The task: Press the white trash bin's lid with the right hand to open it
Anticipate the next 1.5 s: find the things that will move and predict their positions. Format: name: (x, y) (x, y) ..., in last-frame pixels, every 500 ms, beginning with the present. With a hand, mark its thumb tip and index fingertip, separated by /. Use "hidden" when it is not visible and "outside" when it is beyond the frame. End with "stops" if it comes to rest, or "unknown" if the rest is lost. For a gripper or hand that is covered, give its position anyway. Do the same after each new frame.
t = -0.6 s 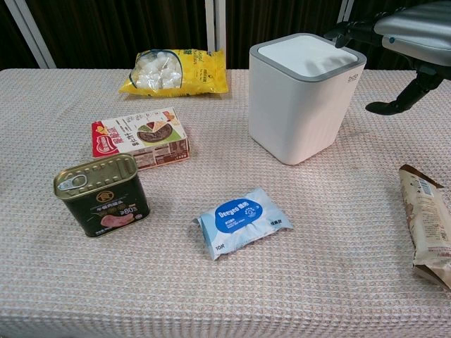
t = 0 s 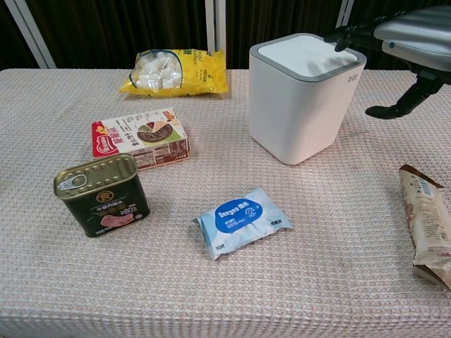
white trash bin lid: (307, 56) (307, 56) (302, 51) (283, 25)
right robot hand: (366, 111)/(336, 51) (360, 116)/(331, 60) (357, 116)/(331, 63) outside

